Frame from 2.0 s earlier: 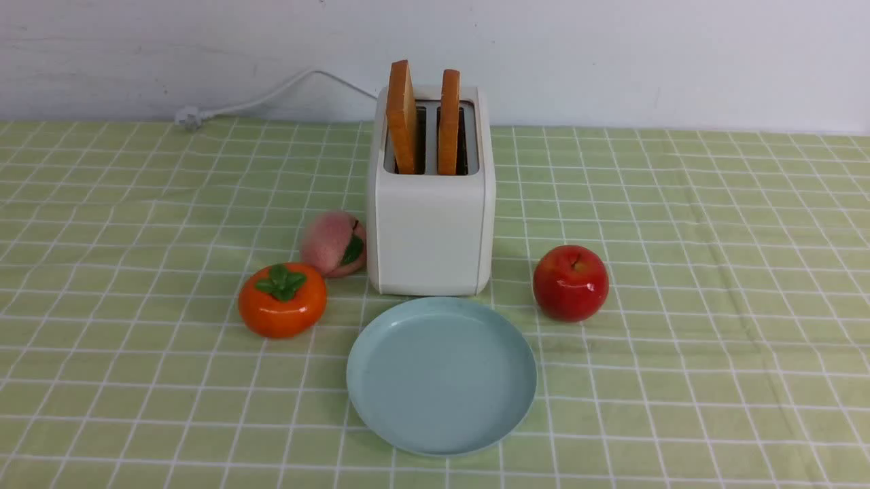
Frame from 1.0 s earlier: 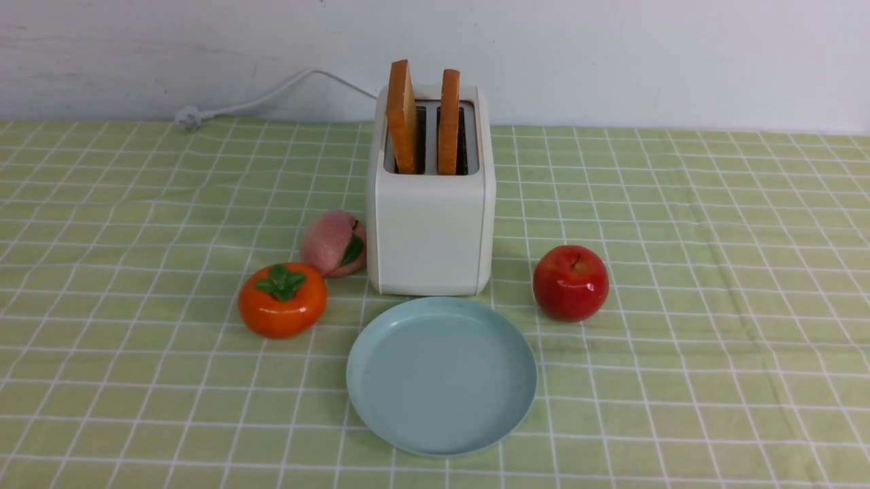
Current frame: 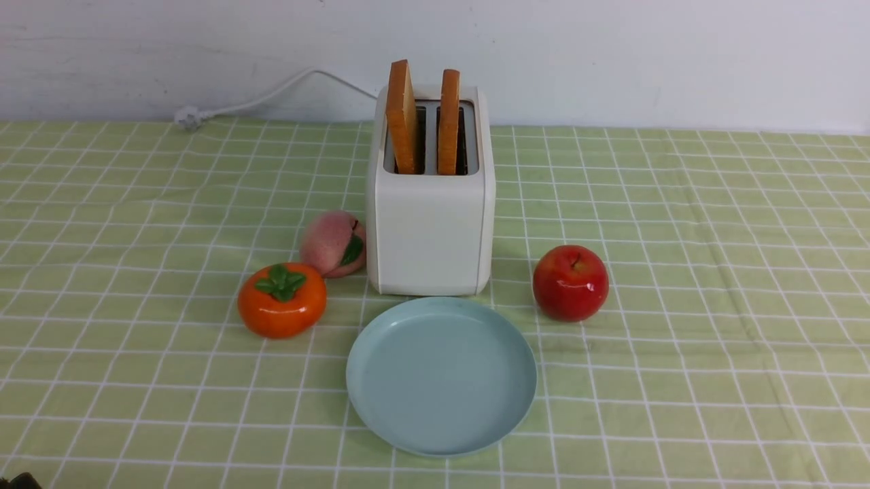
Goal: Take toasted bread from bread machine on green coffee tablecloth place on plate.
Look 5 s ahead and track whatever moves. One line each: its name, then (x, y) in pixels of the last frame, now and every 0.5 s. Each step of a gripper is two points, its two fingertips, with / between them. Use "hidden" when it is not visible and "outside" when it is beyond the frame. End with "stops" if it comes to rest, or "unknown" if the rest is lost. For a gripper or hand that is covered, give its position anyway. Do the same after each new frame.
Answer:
slice of toast: (402, 122) (402, 122) (402, 122) (402, 122) (402, 122) (402, 122) (404, 122) (409, 110) (414, 98) hidden (444, 310)
robot's left gripper: outside outside/(8, 454) outside outside (156, 114)/(156, 114) (347, 89)/(361, 93) (375, 95)/(422, 100) (408, 120)/(434, 120) (415, 96)/(424, 96) outside (398, 199)/(409, 200)

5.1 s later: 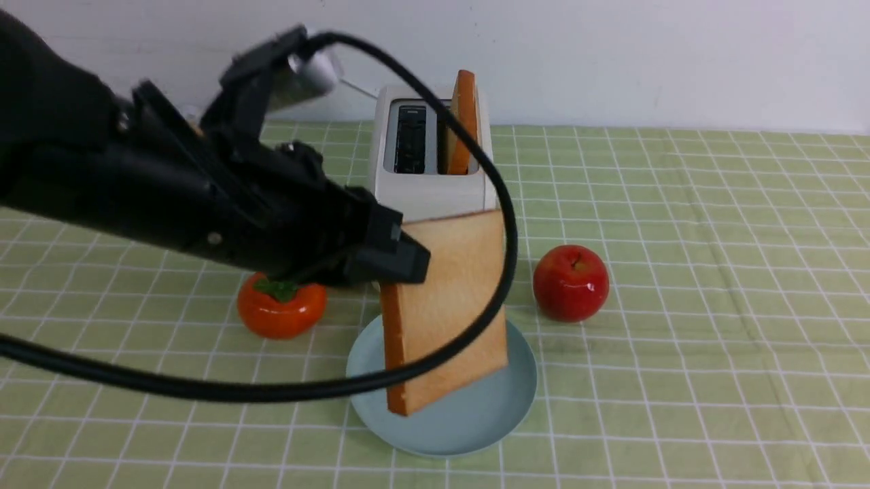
slice of toast: (444, 310) (462, 356) (458, 363) (438, 379) stops
slice of toast: (461, 126) (461, 126) (461, 126) (461, 126) (461, 126) (461, 126) (461, 126) (461, 126) (461, 126) (460, 121) (477, 65)
robot's left gripper: (408, 262)/(419, 263) (435, 322)/(444, 320) (418, 334)/(439, 331) (358, 259)/(424, 265) (317, 148)/(337, 154) (116, 224)/(116, 224) (14, 300)/(14, 300) outside outside stops
robot's right gripper: outside outside outside outside outside (774, 241)/(776, 240) (575, 148)/(582, 146) (428, 86)/(492, 84) (437, 120)/(481, 121) (453, 111)/(467, 111) outside

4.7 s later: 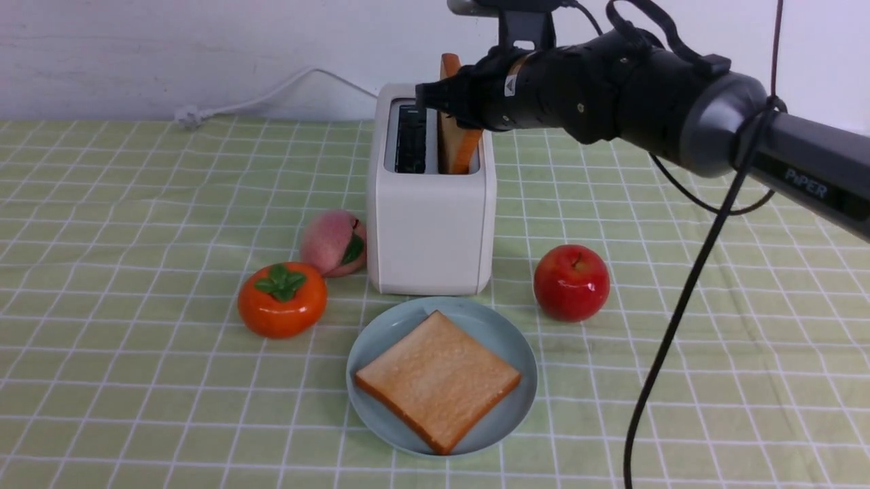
slice of toast: (459, 118) (488, 30) (518, 208) (432, 371) (425, 369) (420, 368) (429, 376) (438, 383) stops
robot's left gripper: outside outside (60, 367)/(61, 368) (75, 398)/(76, 399) (74, 397)/(76, 399) (74, 397)/(76, 400) (79, 412)/(81, 414) (85, 393)/(87, 394) (84, 400)/(88, 402) stops
robot's right gripper: (451, 100)/(465, 100) outside (507, 155)/(524, 148) (431, 314)/(445, 310) (419, 296)/(430, 299) (428, 320)/(449, 324) (525, 277)/(570, 275) (819, 305)/(826, 302) outside (838, 437)/(840, 437) outside

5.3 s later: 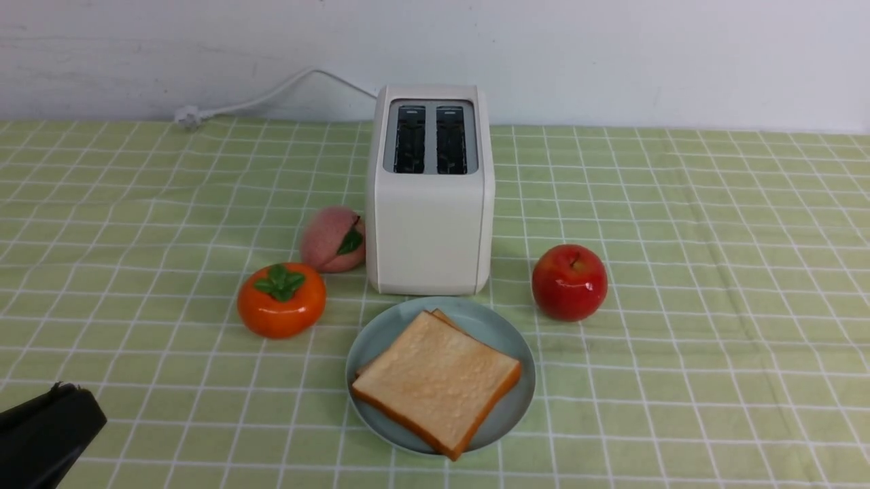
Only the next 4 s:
robot's left gripper: (85, 402)/(92, 406) (91, 409)/(101, 414) (91, 409)/(102, 415) (86, 404)/(99, 410) (22, 456)/(22, 456) outside stops

